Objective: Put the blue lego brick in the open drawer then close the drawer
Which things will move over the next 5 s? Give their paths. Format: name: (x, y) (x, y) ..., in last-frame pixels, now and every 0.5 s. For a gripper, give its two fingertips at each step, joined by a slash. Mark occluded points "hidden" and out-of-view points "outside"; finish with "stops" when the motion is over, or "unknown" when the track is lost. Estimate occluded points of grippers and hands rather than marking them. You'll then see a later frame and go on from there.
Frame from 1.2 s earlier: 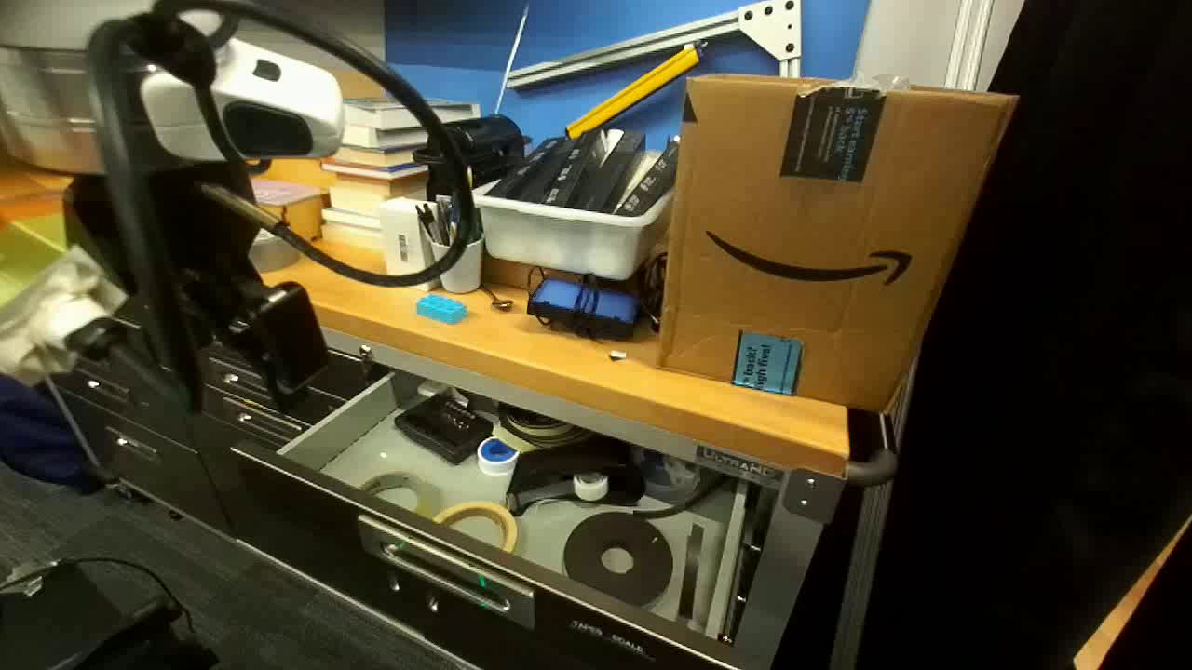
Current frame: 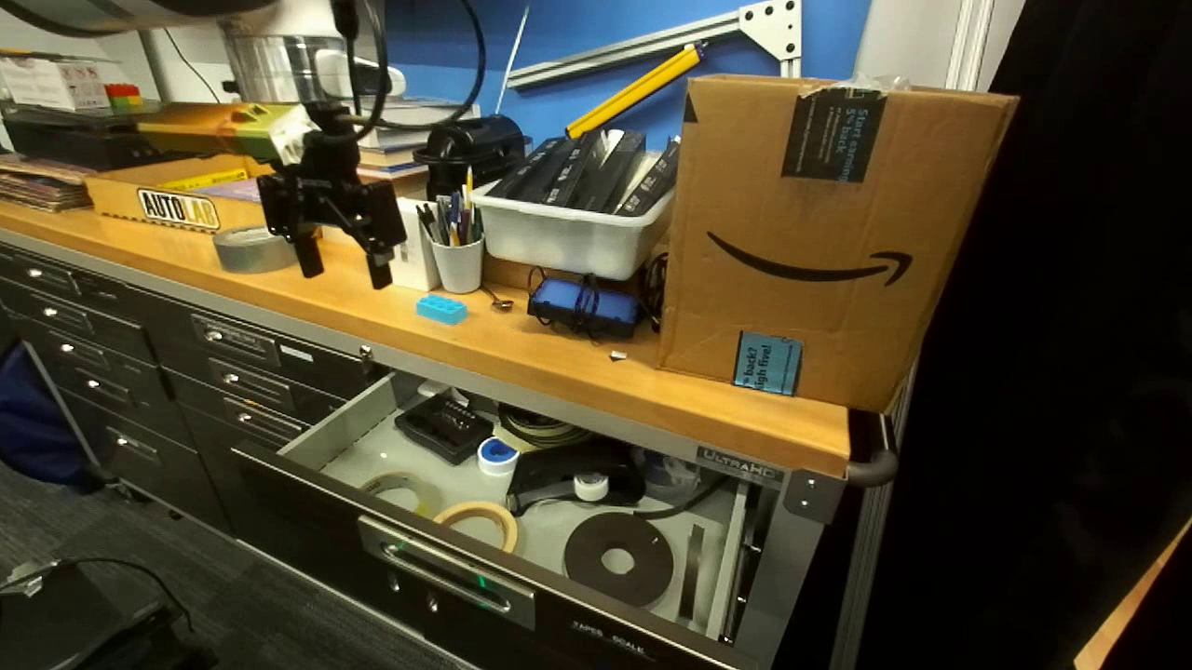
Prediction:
blue lego brick: (441, 309) (441, 309) (441, 309) (443, 313) (415, 365) (393, 438) (385, 491) hidden (424, 468) (451, 439) (462, 429)
black drawer with metal handle: (521, 506) (521, 506) (521, 506) (521, 506) (521, 506) (521, 506) (521, 506) (525, 501) (539, 482) (556, 459) (562, 451)
gripper: (383, 286)/(318, 277) (436, 309)/(384, 294) (459, 318)/(411, 303) (464, 323)/(431, 310) (438, 374)/(404, 357) (411, 460)/(367, 427) (382, 551)/(321, 502) (374, 614)/(319, 567) (409, 570)/(371, 535) (442, 486)/(410, 471) (418, 468)/(391, 467)

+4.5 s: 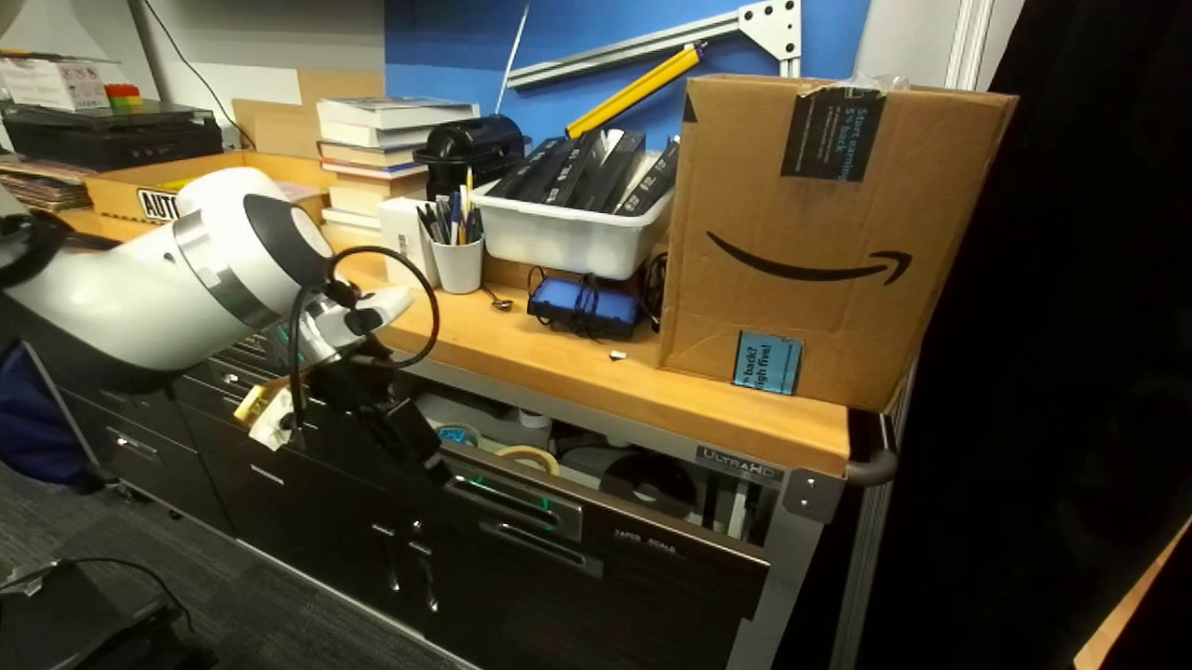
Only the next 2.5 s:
black drawer with metal handle: (557, 458) (562, 451) (570, 436) (575, 426) stops
gripper: (442, 481)/(411, 468) (418, 467)/(391, 466) (439, 431)/(414, 433) (442, 424)/(419, 423) (411, 442)/(377, 427) (407, 396)/(372, 367)

